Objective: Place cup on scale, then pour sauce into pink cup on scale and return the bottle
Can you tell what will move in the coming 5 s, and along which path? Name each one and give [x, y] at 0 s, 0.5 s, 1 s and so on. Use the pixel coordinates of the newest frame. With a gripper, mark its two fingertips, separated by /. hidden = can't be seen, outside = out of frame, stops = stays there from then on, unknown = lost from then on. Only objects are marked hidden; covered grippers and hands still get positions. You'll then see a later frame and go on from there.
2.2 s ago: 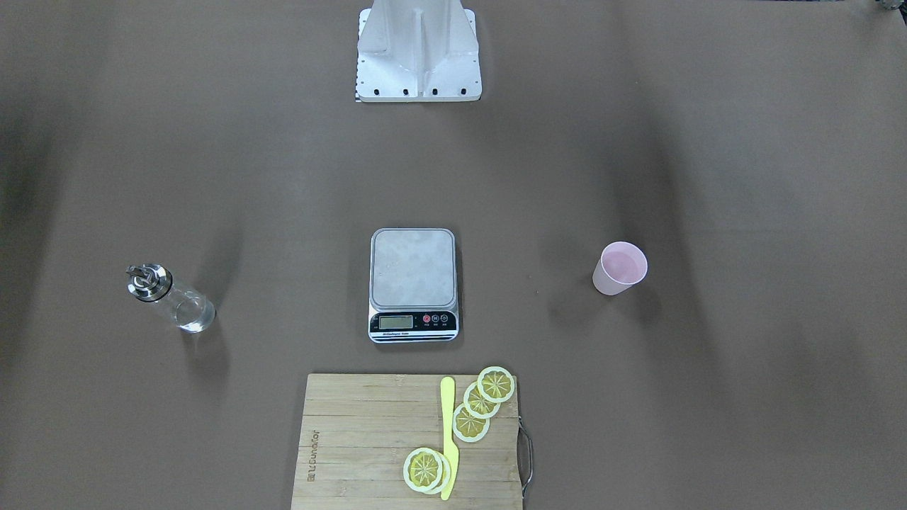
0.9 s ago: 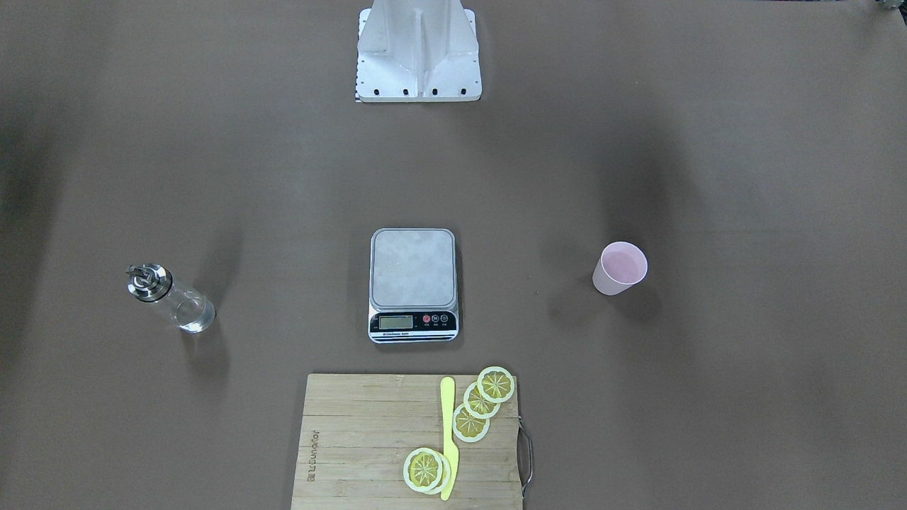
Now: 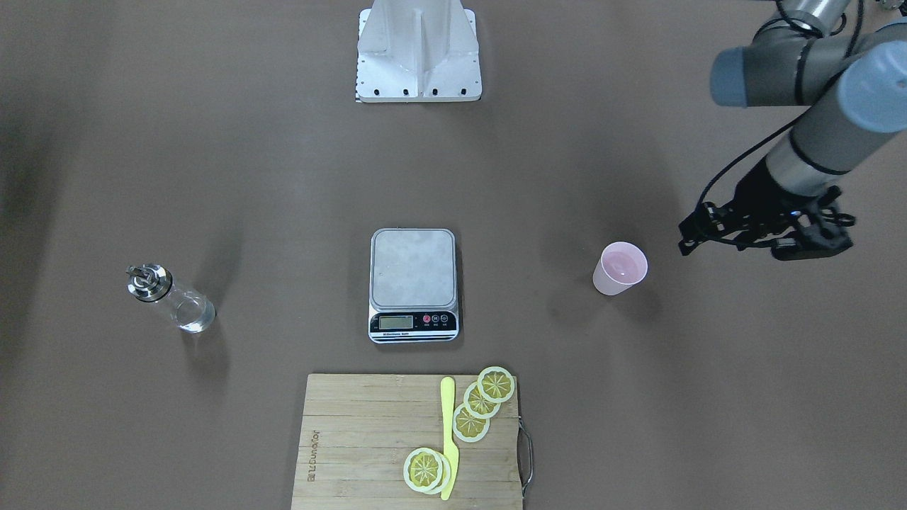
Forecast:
pink plastic cup: [619, 268] [619, 268] [619, 268] [617, 268] [614, 269] [546, 261] [449, 250] [431, 253] [416, 258] stops
robot's left gripper: [734, 246]/[683, 250] [675, 255]/[626, 260] [666, 259]/[627, 263] [655, 258]/[620, 262] [635, 262]/[634, 262] [596, 251]/[594, 252] [474, 235]/[473, 236] [439, 254]/[437, 254] [432, 247]/[431, 247] [447, 238]/[424, 248] [534, 231]/[485, 248]

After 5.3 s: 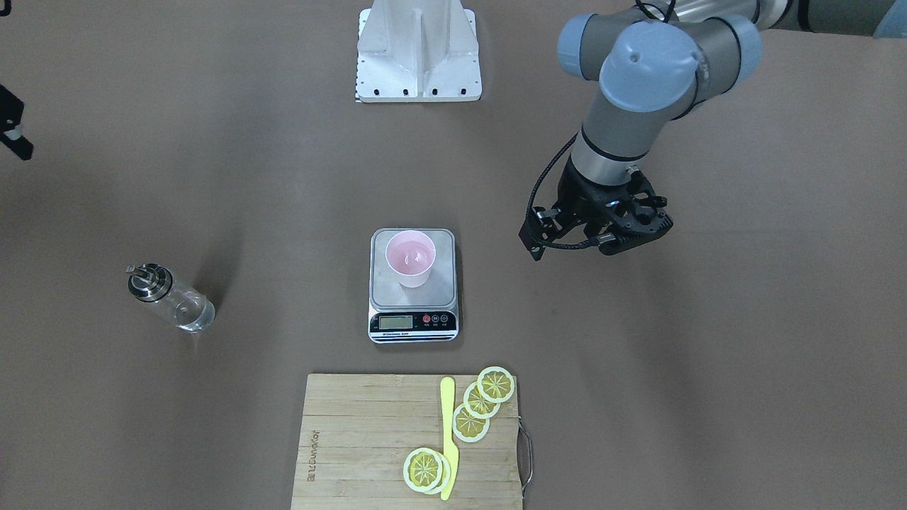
robot's left gripper: [587, 237]/[537, 253] [625, 244]/[574, 260] [650, 249]/[598, 265] [655, 250]/[604, 266] stops
robot's right gripper: [28, 156]/outside [102, 167]/[34, 186] [145, 199]/[82, 212] [189, 238]/[131, 247] [208, 265]/[150, 271] [208, 280]/[151, 287] [210, 292]/[153, 300] [201, 299]/[142, 306] [206, 305]/[147, 313] [206, 315]/[153, 321] [200, 329]/[154, 336]

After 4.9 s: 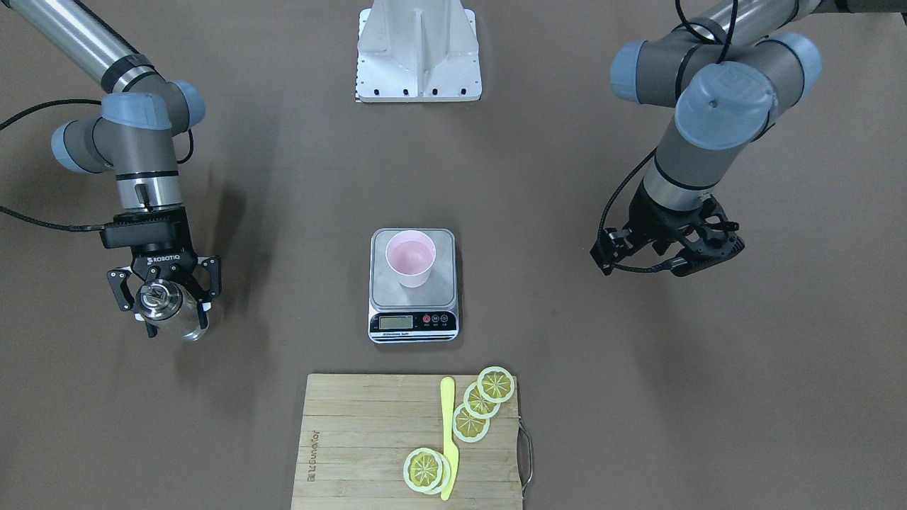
clear glass bottle with metal spout: [174, 309] [216, 275] [253, 249] [275, 237] [280, 237] [286, 237] [289, 237] [283, 244] [274, 254] [265, 264] [201, 265]
robot's left gripper: [656, 251]/[607, 268] [659, 252]/[609, 269] [672, 256]/[622, 274] [689, 261]/[639, 280] stops
robot's right gripper: [199, 328]/[155, 334] [215, 309]/[166, 313] [259, 271]/[228, 265] [269, 271]/[258, 260] [274, 273]/[273, 255] [270, 272]/[275, 250] [264, 272]/[269, 250] [270, 269]/[273, 247] [271, 276]/[265, 255] [271, 296]/[243, 284] [212, 299]/[162, 297]

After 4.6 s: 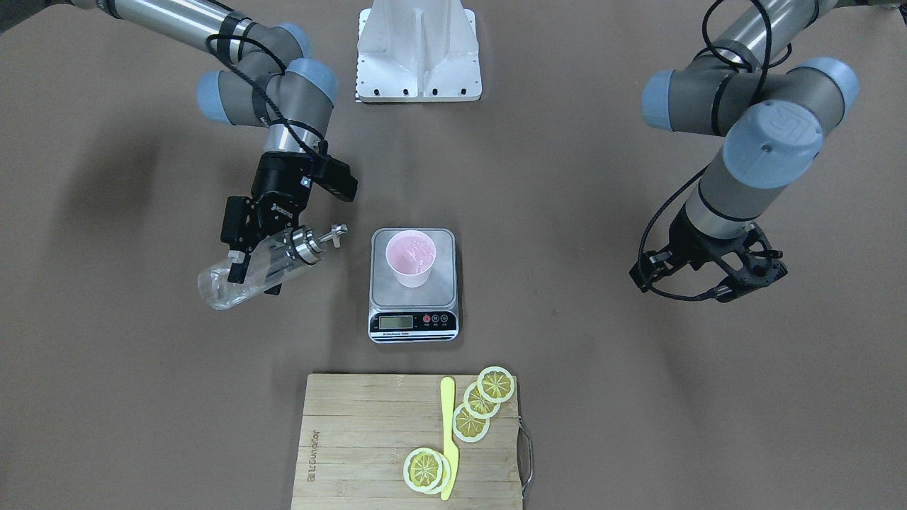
clear glass bottle with metal spout: [264, 266] [186, 264] [148, 271] [141, 283] [135, 296] stops
robot's left gripper: [691, 266]/[643, 285] [691, 264]/[642, 283] [691, 264]/[641, 283] [691, 264]/[642, 283] [691, 264]/[642, 283] [692, 265]/[643, 283] [694, 265]/[644, 283] [695, 264]/[645, 283] [704, 267]/[654, 286] [821, 283]/[757, 295] outside
robot's right gripper: [264, 299]/[231, 289] [201, 298]/[149, 297] [166, 297]/[118, 301] [156, 308]/[111, 314] [157, 314]/[115, 320] [161, 313]/[115, 320] [158, 294]/[98, 305] [144, 249]/[86, 262] [44, 229]/outside outside outside

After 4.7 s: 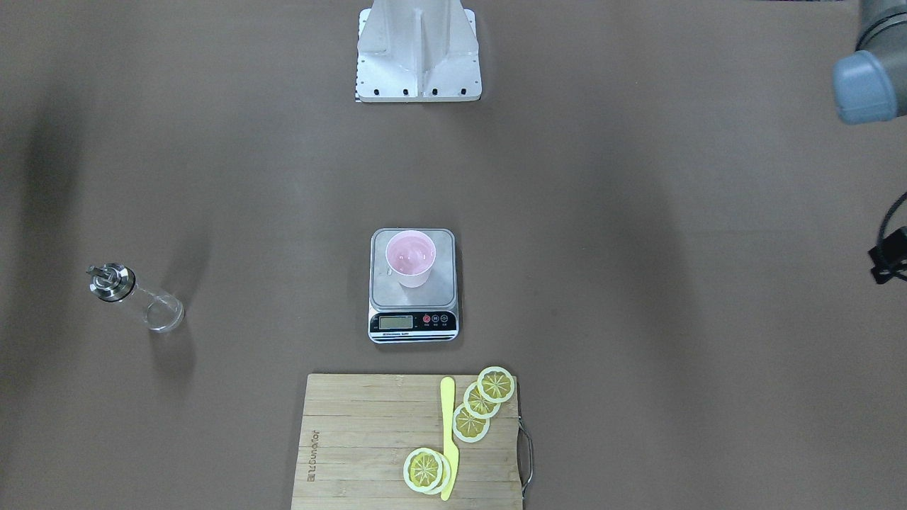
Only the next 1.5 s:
robot's left gripper: outside/[866, 280] outside outside outside

